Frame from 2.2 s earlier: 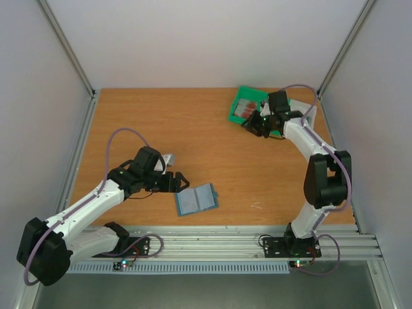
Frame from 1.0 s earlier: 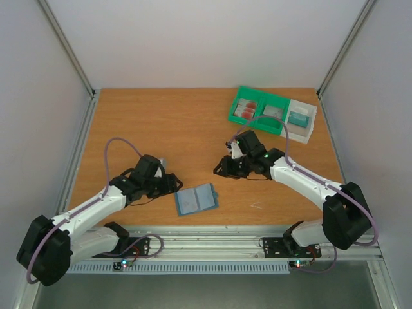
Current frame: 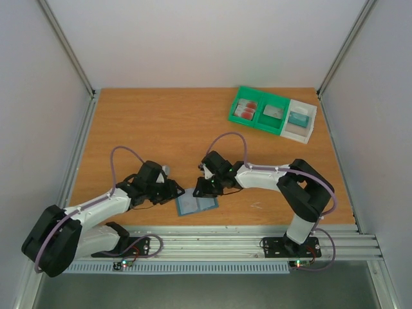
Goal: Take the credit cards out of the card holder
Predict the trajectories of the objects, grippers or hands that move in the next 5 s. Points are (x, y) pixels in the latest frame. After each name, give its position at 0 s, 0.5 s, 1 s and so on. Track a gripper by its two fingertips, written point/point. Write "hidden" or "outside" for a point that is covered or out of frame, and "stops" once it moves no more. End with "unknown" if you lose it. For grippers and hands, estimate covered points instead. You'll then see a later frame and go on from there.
robot's left gripper: (177, 195)/(184, 191) (177, 195)/(184, 191) (179, 194)/(186, 191) (181, 194)/(187, 191) (179, 193)/(186, 190) (182, 193)/(187, 191) (185, 193)/(185, 193) (189, 194)/(191, 193) (195, 191)/(198, 189) (197, 187)/(201, 185) (189, 177)/(196, 174)
robot's right gripper: (194, 195)/(197, 195) (194, 199)/(196, 199) (195, 199)/(197, 199) (196, 199)/(197, 199) (196, 199)/(197, 199) (196, 199)/(197, 199) (195, 201)/(197, 201) (201, 194)/(208, 194) (207, 191)/(214, 191) stops

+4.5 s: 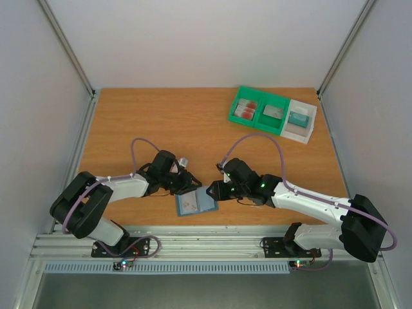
robot's left gripper: (197, 187)/(201, 184) (188, 177)/(195, 173) (179, 182)/(187, 178) (175, 188)/(184, 184) (179, 190)/(187, 185) (179, 191)/(187, 186) (179, 193)/(187, 187) (178, 194)/(187, 188) (179, 194)/(188, 189) (182, 194)/(190, 188) (189, 196)/(196, 189)
robot's right gripper: (207, 192)/(214, 191) (208, 193)/(215, 192) (200, 192)/(207, 192) (191, 196)/(197, 196) (197, 197)/(198, 197) (195, 197)/(197, 197) stops

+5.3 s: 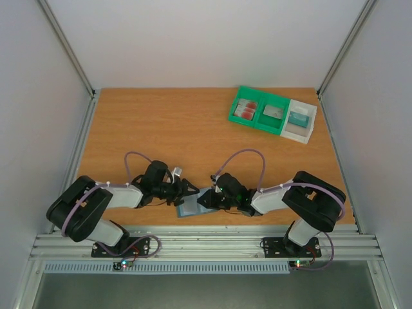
robot's left gripper: (192, 198)/(199, 191) (200, 195)/(206, 188) (202, 193)/(208, 187) (199, 191)/(206, 186) (201, 191)/(208, 186) (196, 185)/(203, 179) (179, 193)/(186, 189) (176, 199)/(180, 197) (180, 198)/(181, 197) stops
robot's right gripper: (198, 200)/(201, 201) (207, 192)/(210, 193) (215, 194)/(218, 194) (211, 189)/(215, 189) (201, 196)/(204, 195) (205, 205)/(207, 204) (205, 204)/(207, 204) (196, 199)/(198, 199) (195, 202)/(197, 202) (197, 201)/(197, 201) (200, 200)/(200, 200)

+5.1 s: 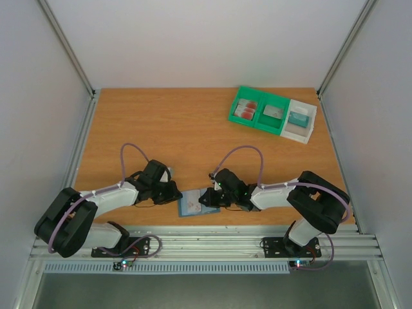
white floral credit card: (194, 201) (196, 201) (197, 201) (197, 201) (197, 201) (197, 201) (197, 201) (198, 201) (200, 200) (207, 198) (208, 204)
robot's left gripper: (180, 196)/(182, 196) (180, 195)/(181, 195) (180, 195)/(181, 195) (180, 195)/(181, 194) (180, 194)/(181, 194) (187, 195)/(190, 194) (188, 196)/(190, 196) (188, 196)/(190, 195) (188, 196)/(190, 195) (185, 197)/(190, 196) (195, 189)/(201, 189)
robot's right gripper: (200, 200)/(200, 200) (202, 199)/(202, 199) (203, 199)/(203, 199) (203, 200)/(203, 200) (203, 200)/(203, 200) (203, 200)/(204, 201) (200, 199)/(202, 200) (201, 199)/(201, 199) (206, 198)/(206, 198) (212, 194)/(212, 194) (215, 201)/(215, 201)

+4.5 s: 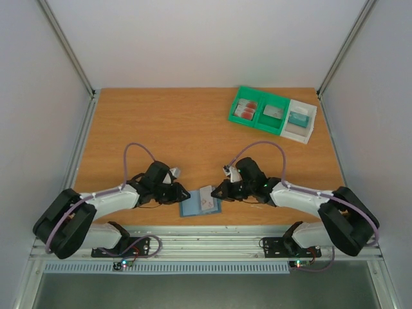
white floral credit card: (207, 198) (208, 204) (209, 207) (211, 198) (210, 177) (210, 161) (211, 159) (218, 156) (231, 139) (255, 123) (270, 114)
robot's left gripper: (186, 197)/(190, 196) (194, 189)/(201, 189) (200, 201)/(202, 201) (202, 195)/(202, 195) (200, 168)/(200, 168) (198, 158)/(198, 158) (199, 157)/(200, 156) (193, 164)/(204, 160) (180, 176)/(198, 176) (172, 190)/(191, 187) (176, 193)/(192, 190)
robot's right gripper: (212, 194)/(212, 194) (215, 200)/(215, 200) (215, 203)/(215, 203) (216, 195)/(220, 194) (221, 178)/(226, 182) (217, 170)/(218, 172) (217, 168)/(217, 168) (227, 170)/(227, 170) (234, 149)/(234, 149) (255, 126)/(255, 126) (278, 115)/(278, 115)

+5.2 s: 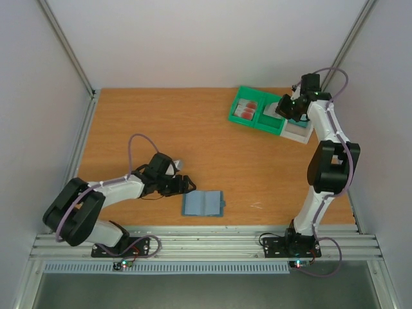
blue card holder: (203, 203) (204, 204) (205, 205) (205, 205) (205, 205) (205, 205) (205, 205) (205, 205) (206, 205) (209, 205) (212, 205)
robot's left gripper: (183, 190)/(195, 188) (188, 187)/(200, 184) (184, 182)/(197, 179) (179, 181)/(192, 179) (179, 185)/(191, 183) (184, 192)/(195, 191) (183, 199)/(193, 198) (184, 199)/(193, 197) (186, 200)/(195, 197) (190, 199)/(197, 197) (190, 204)/(195, 203)
robot's right gripper: (277, 112)/(277, 112) (274, 110)/(274, 110) (274, 107)/(275, 108) (272, 108)/(277, 112) (255, 112)/(261, 117) (233, 151)/(240, 154) (220, 185)/(227, 187) (219, 197)/(222, 198) (221, 195)/(221, 195) (220, 191)/(220, 191) (218, 185)/(223, 185)

